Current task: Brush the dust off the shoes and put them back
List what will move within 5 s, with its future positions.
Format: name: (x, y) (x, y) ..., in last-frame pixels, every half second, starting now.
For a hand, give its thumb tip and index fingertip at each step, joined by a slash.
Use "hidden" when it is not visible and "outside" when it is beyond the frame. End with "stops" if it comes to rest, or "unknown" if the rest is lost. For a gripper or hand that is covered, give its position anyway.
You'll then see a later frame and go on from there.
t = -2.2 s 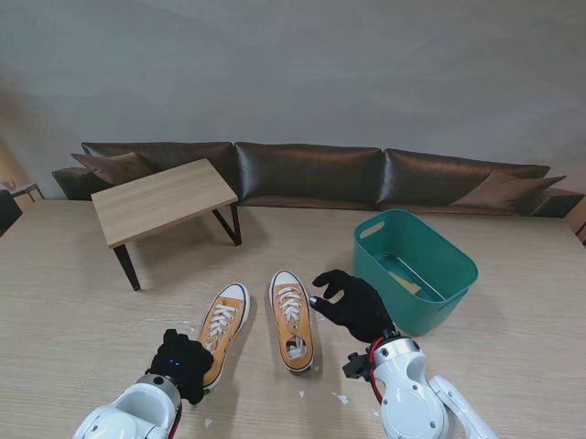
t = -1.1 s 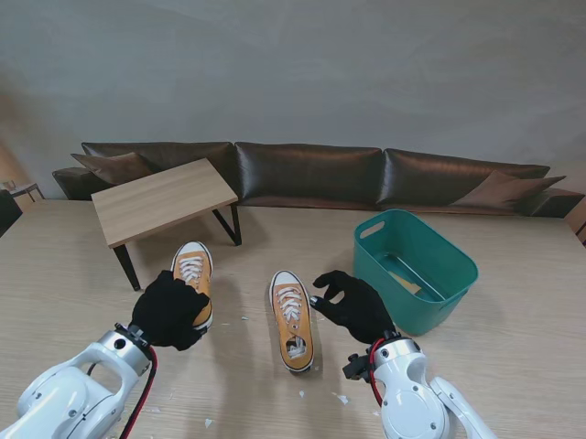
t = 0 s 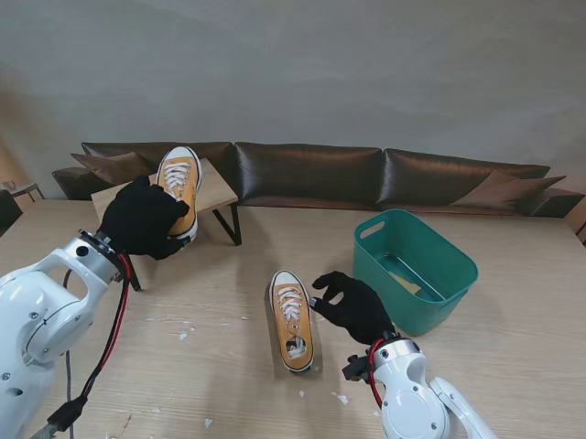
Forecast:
orange canvas sneaker: (178, 195) (149, 179) (134, 191) (131, 203) stops
left hand: (187, 241)/(186, 209) (164, 216)/(162, 186) (151, 221)/(148, 192) (148, 230)/(146, 200) (147, 235)/(142, 197) (179, 248)/(180, 198) (242, 297)/(252, 252) (275, 341)/(284, 307) (286, 353)/(294, 330) (293, 364)/(298, 345) (295, 367)/(299, 347)
right hand: (310, 302)/(313, 285) (308, 306)/(309, 290) (306, 309)/(308, 293) (305, 310)/(307, 294) (304, 310)/(306, 295) (306, 309)/(307, 294) (311, 305)/(312, 290) (315, 299)/(318, 285) stops

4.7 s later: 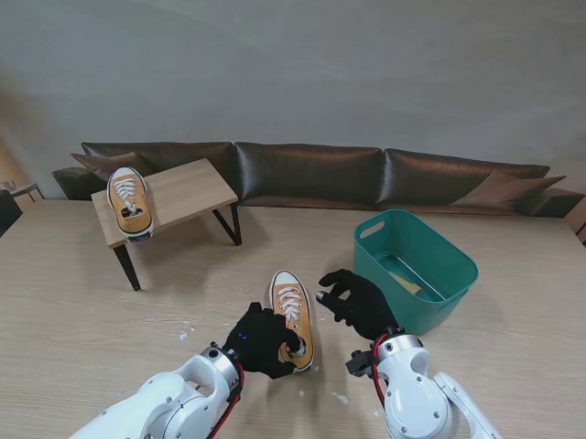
orange canvas sneaker: (292, 321) (292, 321) (293, 321) (293, 321) (293, 317) (252, 312) (247, 292) (246, 264) (234, 231) (216, 200) (202, 184)
left hand: (294, 368)/(298, 348) (296, 367)/(299, 346) (301, 368)/(309, 350) (303, 370)/(310, 349) (306, 368)/(310, 344) (274, 357)/(282, 329) (257, 338)/(270, 309) (253, 312)/(268, 284) (240, 277)/(254, 248) (224, 241)/(235, 213) (209, 220)/(219, 192)
right hand: (319, 295)/(320, 283) (319, 295)/(320, 283) (319, 295)/(320, 283) (319, 295)/(320, 283) (318, 296)/(320, 283) (317, 296)/(319, 284) (317, 296)/(319, 284) (317, 297)/(319, 284) (315, 296)/(316, 284) (312, 292)/(314, 282) (312, 279)/(315, 271)

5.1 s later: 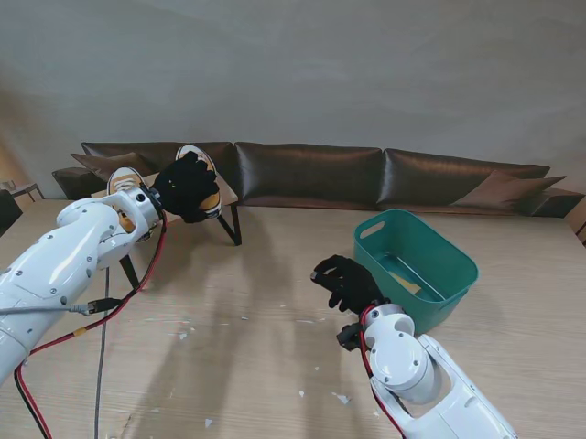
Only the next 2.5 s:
left hand: (206, 216)/(216, 189) (198, 215)/(209, 187) (196, 212)/(205, 184) (196, 206)/(203, 174) (229, 204)/(234, 167) (283, 245)/(285, 209)
right hand: (312, 276)/(316, 269) (312, 278)/(317, 272) (313, 280)/(317, 274) (313, 281)/(318, 275) (314, 277)/(318, 271) (324, 275)/(325, 263)

